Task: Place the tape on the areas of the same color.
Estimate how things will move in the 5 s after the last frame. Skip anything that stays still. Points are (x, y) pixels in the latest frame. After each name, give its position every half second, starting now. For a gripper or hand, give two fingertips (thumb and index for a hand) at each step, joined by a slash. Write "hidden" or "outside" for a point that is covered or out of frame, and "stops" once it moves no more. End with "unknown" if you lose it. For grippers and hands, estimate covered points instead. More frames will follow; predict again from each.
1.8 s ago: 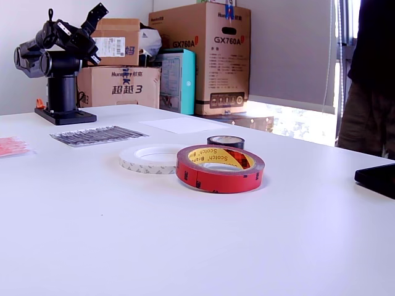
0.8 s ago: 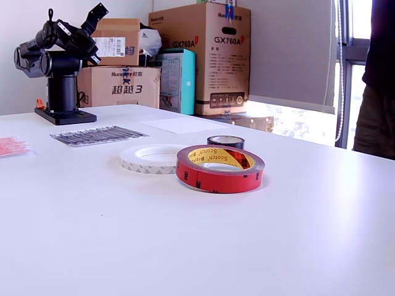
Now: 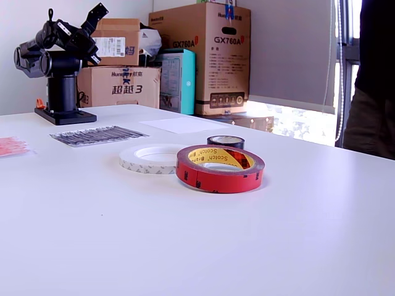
black robot gripper: (96, 64)/(100, 60) (96, 64)/(100, 60) (96, 64)/(100, 60) (96, 64)/(100, 60) (96, 64)/(100, 60) (96, 64)/(100, 60) (98, 47)/(102, 43) (100, 30)/(104, 27) (111, 33)/(116, 29) (123, 36)/(128, 32) (137, 43)/(142, 39)

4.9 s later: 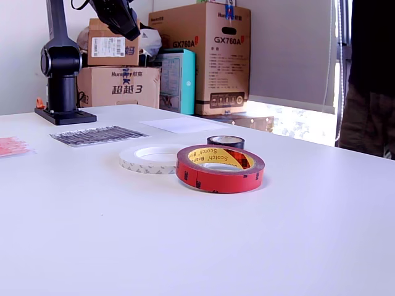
red tape roll: (220, 169) (220, 169) (220, 169) (220, 169) (220, 169) (220, 169) (220, 169) (220, 169) (219, 170) (211, 172) (198, 170)
black robot gripper: (132, 39)/(138, 35) (157, 59)/(162, 55) (181, 78)/(186, 75) (201, 102)/(206, 99) (202, 135)/(207, 131) (209, 134)/(212, 131) (212, 137)/(216, 134) (205, 142)/(210, 140) (209, 147)/(218, 149) (218, 155)/(226, 153) (211, 158)/(217, 153)
hand with bracelets on the left: outside outside outside (338, 101)/(336, 105) (342, 107)/(340, 113) (364, 108)/(369, 114) (367, 110)/(374, 117) stops

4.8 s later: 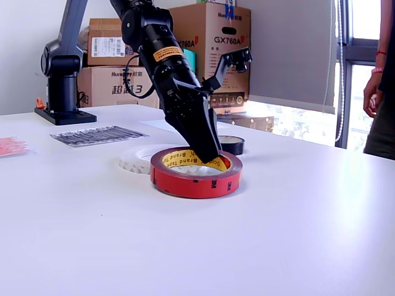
red tape roll: (196, 173) (199, 167) (196, 96) (117, 62) (52, 69) (8, 84) (0, 101) (0, 111) (0, 124) (0, 133) (0, 139)
black robot gripper: (210, 160)/(217, 155) (212, 155)/(218, 150) (208, 87)/(214, 83) (133, 58)/(144, 56) (72, 67)/(82, 68) (22, 79)/(34, 87) (3, 94)/(15, 104) (10, 106)/(23, 112) (8, 120)/(22, 124) (7, 128)/(21, 132) (8, 133)/(22, 136)

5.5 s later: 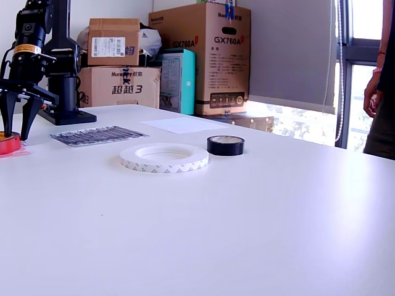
red tape roll: (0, 144) (0, 144) (0, 144) (0, 144) (0, 144) (0, 144) (9, 123) (73, 129) (91, 130) stops
black robot gripper: (8, 138)/(23, 140) (22, 120)/(39, 123) (39, 102)/(56, 109) (99, 96)/(112, 102) (119, 107)/(138, 118) (160, 109)/(177, 123) (141, 123)/(157, 133) (141, 133)/(155, 140) (156, 139)/(169, 147) (146, 140)/(162, 148) (146, 145)/(157, 148)
hand with bracelets on the left: (367, 110)/(373, 117) (366, 110)/(373, 117) (365, 110)/(372, 118) (362, 109)/(368, 117) (272, 75)/(260, 77) (28, 94)/(19, 99) (12, 117)/(0, 107) outside (273, 101)/(273, 104) (262, 83)/(259, 88) (271, 88)/(269, 93)
hand on the right: outside outside outside outside outside (377, 123)/(381, 126) (354, 109)/(357, 112) (364, 110)/(367, 114) (378, 124)/(382, 134) (373, 121)/(379, 130) (376, 122)/(381, 130)

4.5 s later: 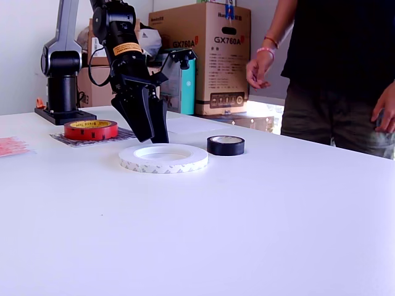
white tape roll: (164, 158) (158, 157) (149, 156) (128, 155) (119, 154) (118, 154) (116, 155) (116, 155) (115, 156) stops
black robot gripper: (146, 140)/(162, 148) (146, 145)/(157, 148) (146, 144)/(153, 143) (146, 117)/(151, 115) (127, 116)/(138, 117) (102, 132)/(122, 137) (100, 140)/(120, 145) (120, 129)/(135, 137) (126, 131)/(135, 140) (119, 138)/(127, 146) (117, 142)/(124, 147)
hand with bracelets on the left: (262, 83)/(259, 88) (271, 88)/(269, 93) (278, 92)/(277, 98) (280, 96)/(279, 101) stops

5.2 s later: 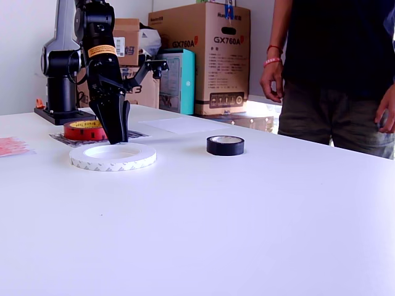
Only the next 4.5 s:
black robot gripper: (117, 143)/(123, 147) (117, 144)/(124, 147) (117, 144)/(123, 147) (127, 128)/(132, 128) (133, 115)/(137, 112) (133, 107)/(138, 104) (101, 101)/(118, 109) (103, 110)/(117, 109) (105, 118)/(116, 108) (106, 129)/(117, 113)
hand with bracelets on the left: (280, 97)/(279, 102) (280, 97)/(279, 102) (279, 97)/(278, 102) (280, 97)/(279, 102) (280, 95)/(279, 100) (276, 89)/(275, 93) outside outside outside outside
hand on the right: (376, 122)/(380, 131) (376, 123)/(380, 131) (375, 123)/(379, 131) (376, 123)/(380, 131) (377, 123)/(381, 131) (377, 123)/(381, 131) (370, 127)/(375, 136) (372, 127)/(376, 137) (374, 128)/(378, 137) (375, 128)/(380, 137)

